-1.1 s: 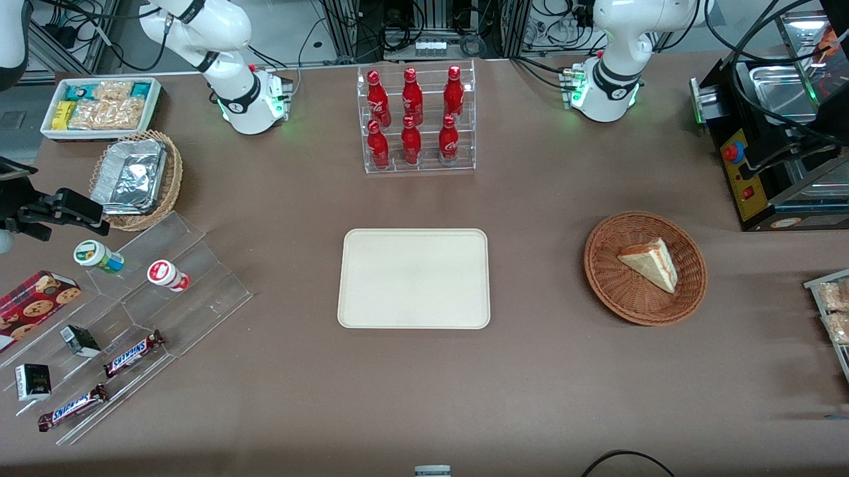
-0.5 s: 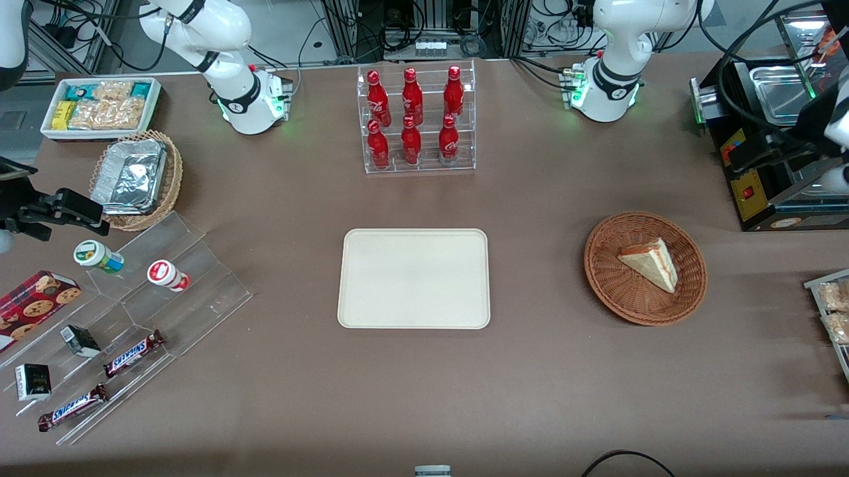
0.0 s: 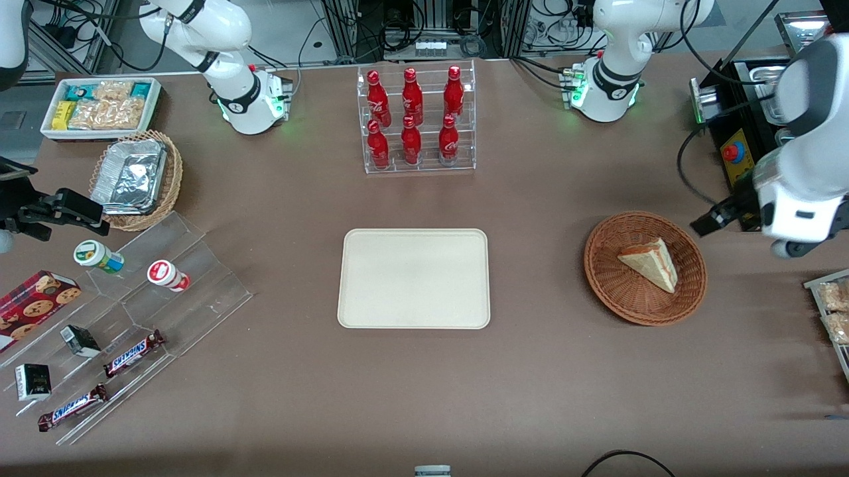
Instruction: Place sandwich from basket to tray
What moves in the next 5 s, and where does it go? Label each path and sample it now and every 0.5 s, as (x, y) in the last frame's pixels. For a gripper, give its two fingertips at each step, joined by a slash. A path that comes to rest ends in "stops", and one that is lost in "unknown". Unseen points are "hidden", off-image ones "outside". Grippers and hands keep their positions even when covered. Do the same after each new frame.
triangular sandwich: (650, 264) (650, 264) (650, 265) (644, 261) (631, 252) (611, 247) (555, 258) (500, 269) (464, 276) (460, 276) (456, 277)
gripper: (697, 226)/(735, 199) (665, 256)/(683, 226) (654, 266)/(666, 236) (650, 267)/(657, 242) (650, 256)/(654, 246) (606, 231)/(612, 225) (519, 223)/(525, 220) (469, 247)/(475, 246) (455, 257)/(461, 256) (453, 263)/(458, 262) (449, 265)/(467, 262)

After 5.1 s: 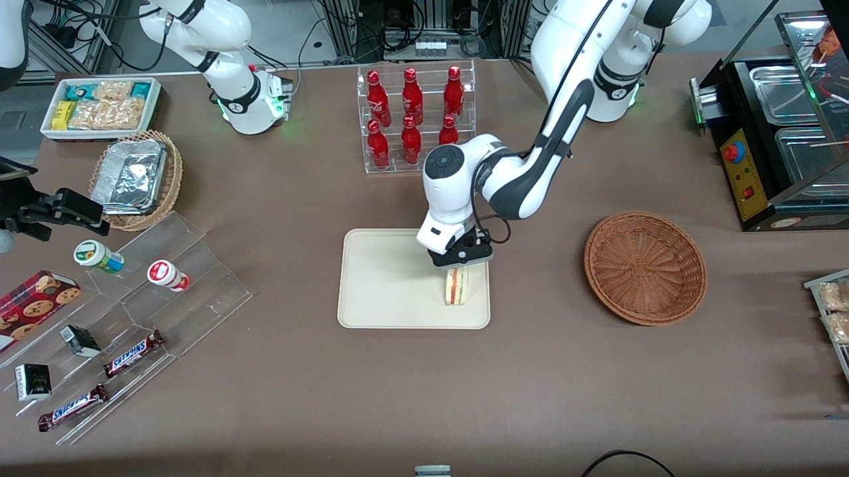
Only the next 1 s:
gripper: (450, 266)/(475, 260) (470, 237)/(512, 223) (554, 205)/(603, 190)

